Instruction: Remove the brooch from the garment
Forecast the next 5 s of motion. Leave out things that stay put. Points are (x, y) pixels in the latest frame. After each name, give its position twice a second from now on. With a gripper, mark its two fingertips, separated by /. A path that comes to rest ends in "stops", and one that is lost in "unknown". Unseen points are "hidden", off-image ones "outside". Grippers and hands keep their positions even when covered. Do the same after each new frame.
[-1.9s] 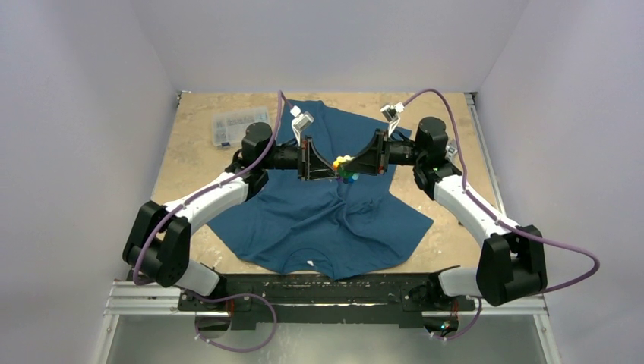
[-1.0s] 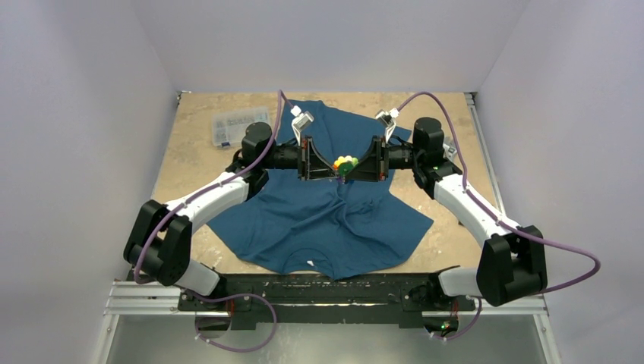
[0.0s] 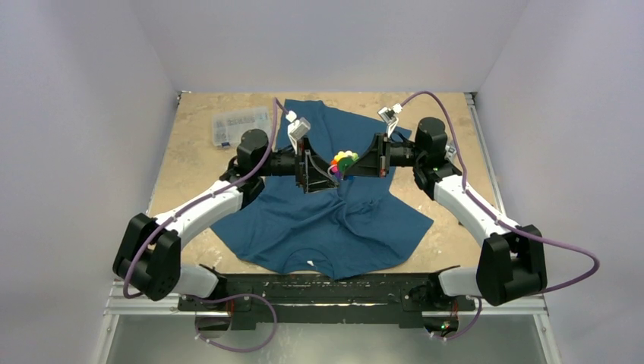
rainbow flower brooch: (344, 165) (344, 164) (345, 167) (346, 171) stops
robot's left gripper: (335, 171)/(339, 183) (337, 173)/(343, 186) (342, 171)/(345, 177) (338, 171)/(341, 178) (342, 176)/(343, 180) (345, 174)/(345, 176) (347, 176)/(347, 177) (347, 177)/(348, 177) (347, 176)/(347, 176) stops
robot's right gripper: (345, 170)/(345, 170) (346, 170)/(346, 170) (346, 172)/(346, 172) (346, 177)/(346, 177) (347, 178)/(347, 178) (347, 183)/(347, 183) (348, 183)/(348, 183) (348, 182)/(348, 180) (347, 180)/(347, 180) (349, 175)/(349, 174) (349, 173)/(349, 172)

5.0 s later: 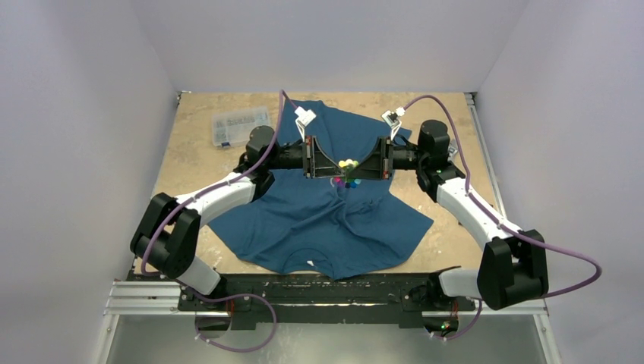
robot's left gripper: (346, 171)/(346, 172) (345, 171)/(346, 171) (345, 169)/(345, 170) (345, 168)/(345, 168) (319, 152)/(323, 157) (332, 166)/(339, 180) (341, 163)/(348, 172) stops

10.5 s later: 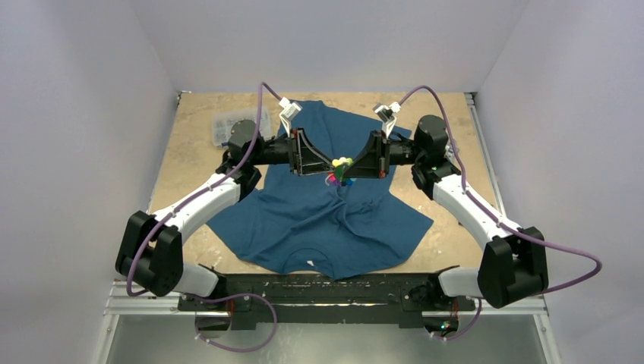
rainbow flower brooch: (341, 172) (340, 171) (340, 172) (328, 166) (314, 204) (311, 218) (308, 233) (308, 236) stops
robot's left gripper: (334, 164)/(335, 167) (336, 166)/(336, 166) (335, 167)/(335, 167) (322, 163)/(322, 164) (309, 205)/(308, 205) (302, 233)/(301, 233) stops
robot's right gripper: (342, 173)/(342, 172) (341, 172)/(341, 171) (342, 175)/(340, 168) (353, 163)/(354, 156) (345, 171)/(345, 157) (331, 194)/(326, 180) (321, 214)/(314, 199) (316, 217)/(310, 209) (311, 222)/(305, 216) (308, 227)/(304, 223) (305, 227)/(305, 226)

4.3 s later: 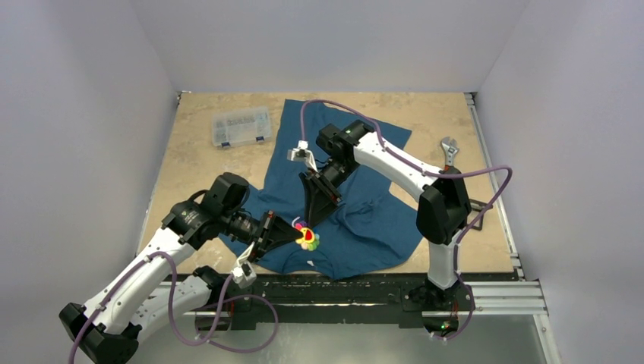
rainbow flower brooch: (307, 237) (308, 238) (320, 223) (347, 201) (389, 186) (425, 182) (455, 200) (471, 220) stops
robot's left gripper: (301, 237)/(301, 237) (301, 237)/(301, 238) (305, 226)/(296, 238) (308, 203)/(294, 219) (302, 168)/(296, 200) (294, 151)/(301, 186) (294, 151)/(301, 185) (297, 145)/(304, 180) stops
robot's right gripper: (309, 226)/(304, 222) (305, 227)/(305, 226) (313, 211)/(313, 211) (355, 192)/(355, 192) (396, 182)/(397, 182) (432, 169)/(432, 169) (464, 198)/(465, 198) (481, 218)/(481, 218) stops

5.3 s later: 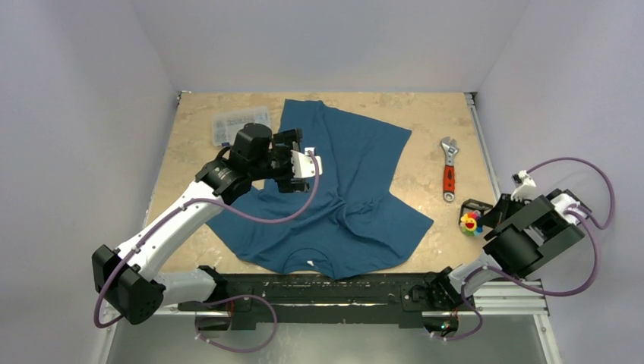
robot's left gripper: (301, 142)/(305, 176) (302, 140)/(306, 174) (302, 140)/(306, 174) (303, 139)/(307, 174) (303, 140)/(307, 174) (301, 139)/(307, 173) (269, 122)/(290, 144) (241, 156)/(265, 167) (228, 160)/(255, 173) (223, 162)/(251, 175) (224, 167)/(251, 177)
robot's right gripper: (479, 220)/(479, 220) (480, 215)/(481, 215) (479, 213)/(480, 213) (478, 211)/(487, 210) (478, 211)/(490, 209) (465, 212)/(488, 205) (436, 183)/(459, 169) (374, 163)/(389, 150) (365, 172)/(378, 161) (376, 146)/(391, 134) (383, 137)/(402, 124)

